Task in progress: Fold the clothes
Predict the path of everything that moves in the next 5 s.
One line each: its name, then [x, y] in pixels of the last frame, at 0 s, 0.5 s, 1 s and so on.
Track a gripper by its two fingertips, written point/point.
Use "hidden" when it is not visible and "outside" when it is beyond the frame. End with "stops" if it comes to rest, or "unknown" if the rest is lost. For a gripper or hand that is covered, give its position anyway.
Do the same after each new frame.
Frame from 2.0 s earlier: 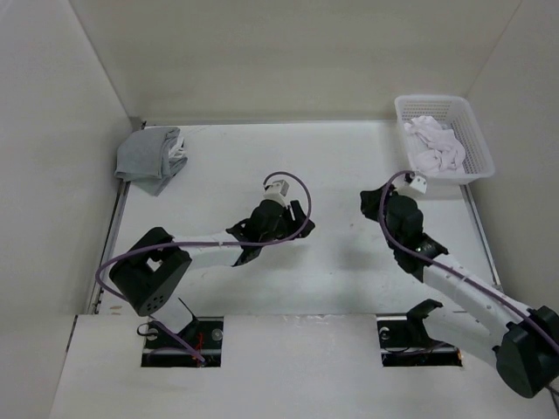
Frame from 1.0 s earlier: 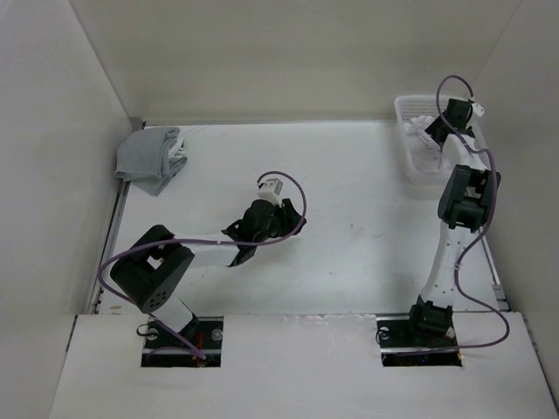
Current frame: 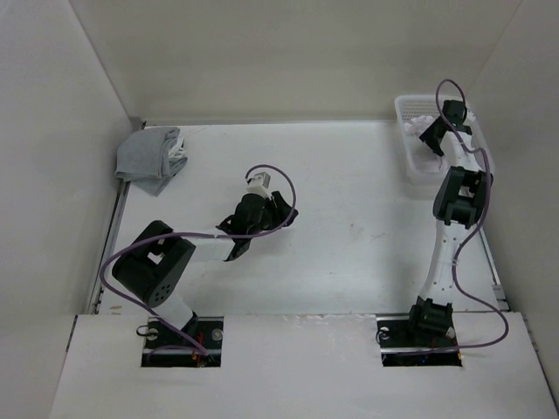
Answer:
white tank top: [435, 146] [435, 146] [435, 146] [435, 146] [433, 147] [394, 145] [348, 179] [304, 217] [322, 213] [322, 214] [328, 219]
robot's left gripper: [287, 212]/[296, 211] [288, 214]/[298, 212] [287, 215]/[296, 214] [282, 213]/[291, 211] [279, 212]/[288, 210] [277, 207]/[286, 205] [235, 193]/[243, 188] [237, 213]/[243, 209] [270, 234]/[282, 231] [278, 191]/[280, 190] [242, 224]/[253, 222]
robot's right gripper: [426, 143]/[435, 151] [441, 129]/[455, 142] [426, 160]/[442, 169] [421, 168]/[425, 170] [423, 155]/[423, 155] [422, 68]/[422, 68] [309, 153]/[309, 153] [296, 182]/[296, 182] [343, 212]/[343, 212] [349, 181]/[349, 181] [331, 242]/[331, 242]

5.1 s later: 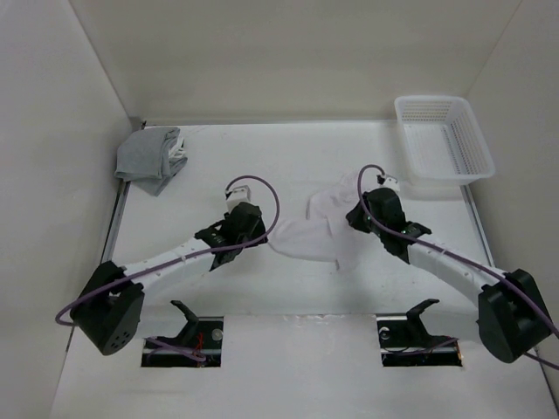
white tank top: [330, 220] [331, 219] [332, 218] [332, 218] [330, 217] [308, 195] [286, 179] [281, 220] [282, 221] [283, 220] [283, 214]
robot's left gripper: [250, 233]/[264, 231] [279, 225]/[285, 225] [281, 216]/[283, 215] [276, 220]/[284, 219] [271, 230]/[281, 228] [275, 198]/[277, 198] [234, 159]/[236, 158] [253, 197]/[256, 196] [241, 217]/[248, 215] [242, 241]/[249, 239] [249, 238]/[251, 237]
robot's right gripper: [348, 215]/[349, 215] [348, 241]/[352, 242] [343, 268]/[354, 270] [349, 261]/[351, 262] [352, 230]/[352, 230] [340, 168]/[340, 168] [342, 162]/[342, 162] [337, 227]/[337, 227] [342, 223]/[342, 223] stops

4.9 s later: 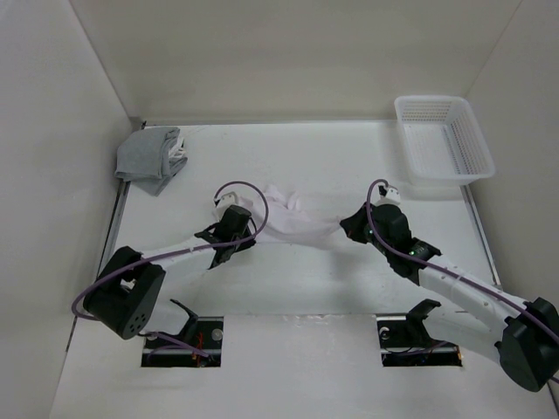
white tank top: [284, 220] [282, 198] [300, 194] [291, 169] [285, 113] [288, 172] [290, 199] [290, 199] [294, 198] [289, 203] [288, 184]
robot's left gripper: [247, 239]/[252, 237] [242, 178]/[244, 178] [196, 135]/[197, 134] [214, 106]/[216, 104] [181, 56]/[182, 54] [219, 227]/[220, 226] [222, 239]/[223, 237] [223, 240]/[224, 238] [226, 226]/[228, 225] [204, 179]/[205, 178] [190, 97]/[192, 95]
robot's right gripper: [342, 221]/[342, 221] [354, 199]/[354, 199] [400, 158]/[400, 158] [340, 103]/[340, 103] [364, 58]/[364, 58] [335, 247]/[336, 248] [338, 249]/[345, 252] [331, 262]/[334, 263] [339, 252]/[339, 252] [370, 213]/[370, 213] [386, 102]/[386, 102]

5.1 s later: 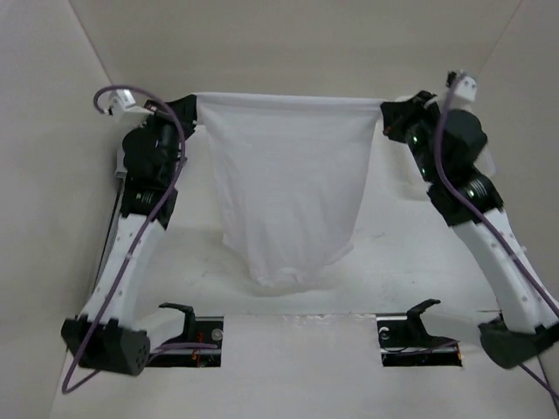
white tank top: [288, 181] [284, 124] [284, 118] [285, 200] [284, 193] [283, 186] [283, 179] [283, 179] [283, 179] [283, 180] [282, 200]
robot's left gripper: [191, 96]/[192, 95] [186, 53]/[188, 52] [195, 113]/[197, 112] [208, 229]/[209, 228] [211, 199]/[213, 197] [214, 136]/[220, 129] [221, 214]/[227, 208] [225, 213]/[229, 208] [226, 212]/[228, 210] [225, 212]/[227, 210] [217, 181]/[218, 180]
robot's right gripper: [386, 102]/[386, 102] [373, 39]/[373, 39] [372, 128]/[372, 128] [343, 270]/[343, 270] [344, 210]/[344, 210] [329, 130]/[336, 134] [339, 196]/[339, 196] [339, 210]/[346, 215] [333, 211]/[340, 217] [335, 214]/[335, 214] [346, 202]/[346, 202]

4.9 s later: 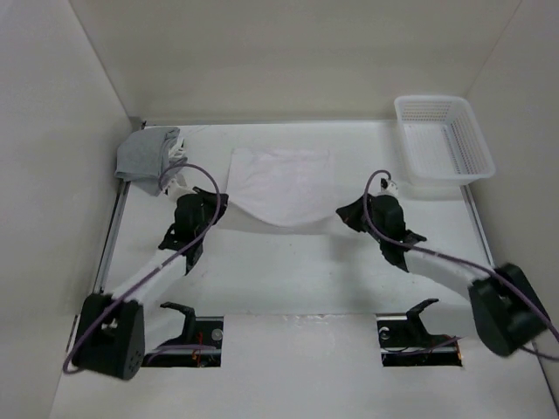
white tank top: [282, 186] [281, 240] [281, 247] [281, 241] [281, 237] [281, 242] [281, 242] [283, 242] [291, 240] [290, 241] [287, 242]
robot's left gripper: [225, 196]/[226, 194] [200, 177]/[202, 177] [221, 183]/[223, 182] [222, 176]/[223, 175] [216, 214]/[218, 213] [210, 249]/[215, 244] [223, 243]/[228, 239] [234, 229]/[239, 226] [246, 227]/[251, 223] [237, 216]/[242, 213] [249, 222]/[253, 220]
robot's right gripper: [338, 209]/[338, 209] [369, 202]/[369, 202] [351, 182]/[351, 182] [349, 182]/[349, 182] [344, 237]/[344, 237] [339, 261]/[346, 264] [337, 242]/[344, 246] [339, 238]/[339, 238] [349, 215]/[349, 215] [266, 229]/[271, 228] [289, 226]/[289, 226]

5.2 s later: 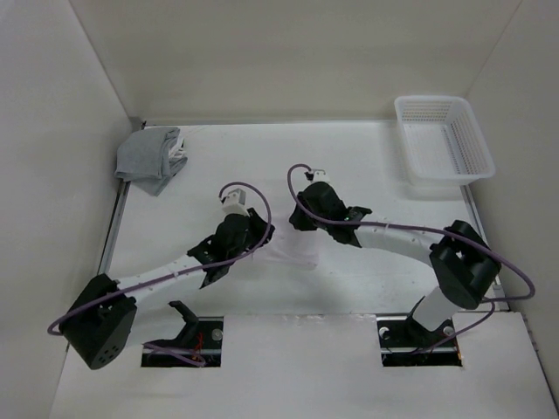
robot's left gripper: [267, 227]/[272, 226] [265, 243]/[270, 242] [258, 252]/[262, 251] [262, 252]/[268, 251] [267, 255]/[271, 254] [264, 254]/[270, 253] [269, 254]/[274, 253] [272, 257]/[275, 257] [267, 254]/[269, 254] [257, 258]/[259, 257] [245, 262]/[251, 260]
robot's right gripper: [290, 220]/[291, 220] [273, 215]/[279, 215] [269, 204]/[278, 204] [273, 211]/[282, 210] [271, 212]/[278, 211] [273, 217]/[283, 215] [271, 217]/[276, 216] [270, 219]/[275, 218] [275, 214]/[275, 214] [273, 204]/[273, 204] [262, 212]/[271, 211]

